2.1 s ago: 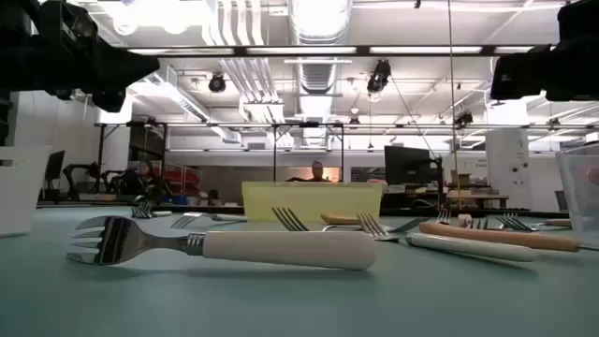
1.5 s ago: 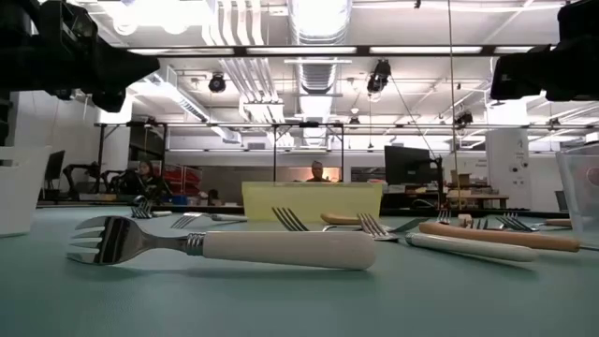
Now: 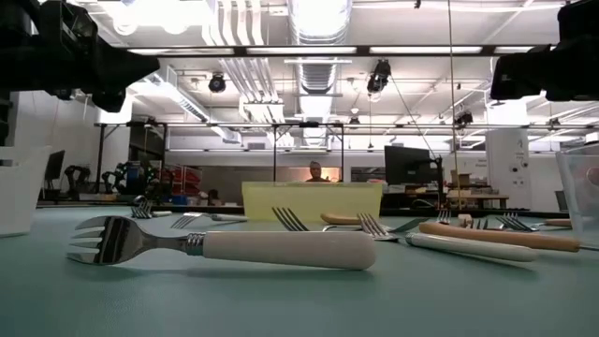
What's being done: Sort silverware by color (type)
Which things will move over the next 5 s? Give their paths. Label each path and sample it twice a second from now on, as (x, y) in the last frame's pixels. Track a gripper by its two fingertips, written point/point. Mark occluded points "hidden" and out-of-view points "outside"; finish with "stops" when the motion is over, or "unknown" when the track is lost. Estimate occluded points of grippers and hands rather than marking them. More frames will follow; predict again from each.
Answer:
robot's left gripper: (158, 66)/(158, 66) (158, 66)/(158, 66) (158, 66)/(158, 66) (151, 28)/(151, 28) (143, 6)/(143, 6) (160, 24)/(160, 24) (176, 18)/(176, 18) (180, 62)/(180, 62) (181, 57)/(181, 57) stops
robot's right gripper: (497, 87)/(497, 87) (497, 87)/(497, 87) (497, 87)/(497, 87) (473, 74)/(473, 74) (446, 40)/(446, 40) (411, 53)/(411, 53) (372, 77)/(372, 77) (361, 113)/(361, 113) (370, 147)/(370, 147) (410, 168)/(410, 168) (414, 156)/(414, 156)

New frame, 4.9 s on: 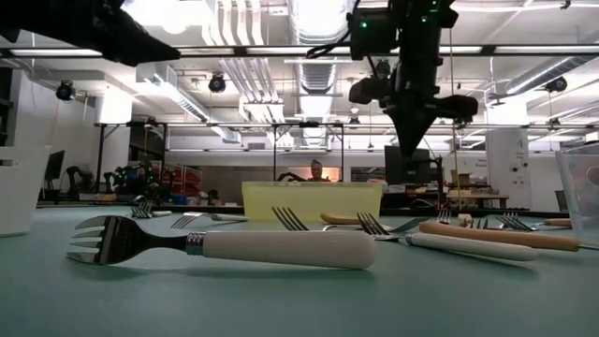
robot's right gripper: (408, 156)/(408, 156) (435, 157)/(435, 157) (449, 167)/(449, 167) (447, 183)/(447, 183) (421, 173)/(421, 173) (407, 171)/(407, 171) (400, 170)/(414, 172) (409, 184)/(431, 186) (424, 209)/(444, 209) (428, 225)/(447, 223) (427, 227)/(441, 226)

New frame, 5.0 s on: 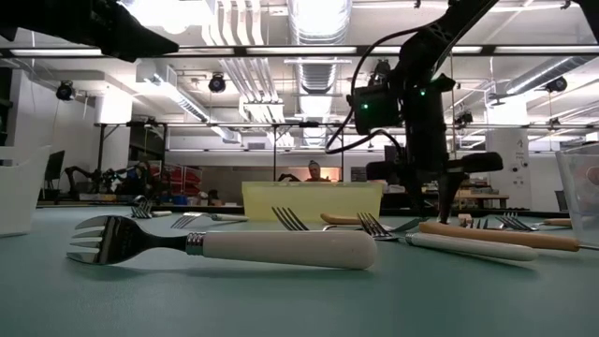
wooden-handled fork: (436, 220) (427, 219) (423, 191) (418, 160) (421, 111) (478, 74) hidden hidden hidden hidden hidden
robot's left gripper: (177, 51)/(177, 51) (177, 51)/(177, 51) (177, 51)/(177, 51) (178, 50)/(178, 50) (178, 47)/(178, 47) (179, 46)/(179, 46) (180, 39)/(180, 39) (181, 36)/(181, 36) stops
robot's right gripper: (427, 227)/(441, 226) (429, 226)/(429, 226) (420, 206)/(421, 206) (416, 158)/(416, 159) (400, 120)/(401, 120) (480, 76)/(480, 76) outside outside outside outside outside

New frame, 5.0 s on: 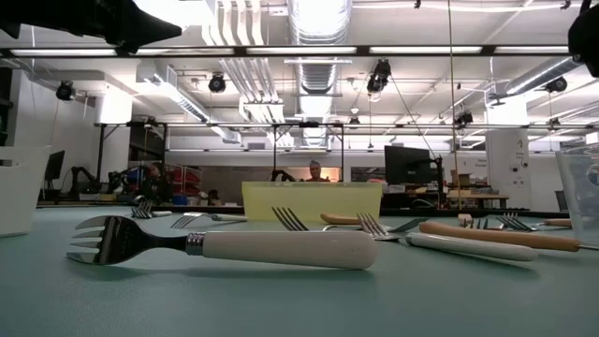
robot's right gripper: outside outside outside outside outside outside outside outside outside outside (513, 33)/(516, 36)

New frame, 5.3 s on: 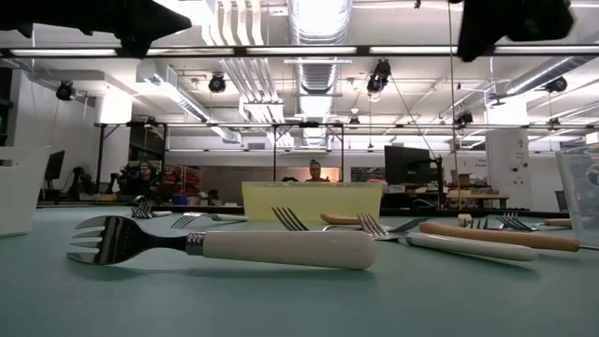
white-handled fork: (210, 219) (210, 219) (210, 219) (210, 219) (210, 219) (210, 219) (210, 219) (210, 219) (209, 216) (231, 144) (264, 31)
robot's left gripper: (192, 26)/(192, 26) (208, 67)/(208, 67) (224, 101)/(224, 101) (211, 172)/(211, 172) (220, 198)/(220, 198) (222, 202)/(226, 202) (221, 201)/(232, 201) (215, 221)/(226, 223) (219, 223)/(221, 223) (249, 157)/(250, 156) outside
robot's right gripper: (458, 62)/(460, 64) (392, 82)/(393, 83) (342, 61)/(342, 62) (369, 41)/(369, 42) (388, 38)/(388, 39) (386, 44)/(386, 44) (386, 44)/(386, 44) (386, 44)/(386, 45) (386, 44)/(386, 45) (387, 44)/(386, 44) (377, 18)/(376, 19)

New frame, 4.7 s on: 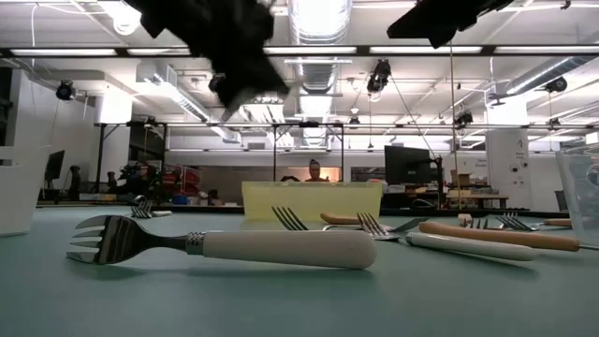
white-handled fork: (247, 96) (271, 8) (282, 4) (304, 8) (321, 11) (325, 9) (330, 16) (337, 46) (338, 52) (340, 59) (341, 64)
robot's left gripper: (286, 85)/(286, 83) outside outside outside outside outside outside (339, 53)/(331, 38) (328, 64)/(325, 52) (317, 43)/(317, 32) (328, 62)/(332, 46)
robot's right gripper: (387, 35)/(387, 37) outside outside outside outside outside outside (331, 11)/(331, 12) (346, 44)/(346, 45) (333, 30)/(333, 31) (332, 29)/(332, 30)

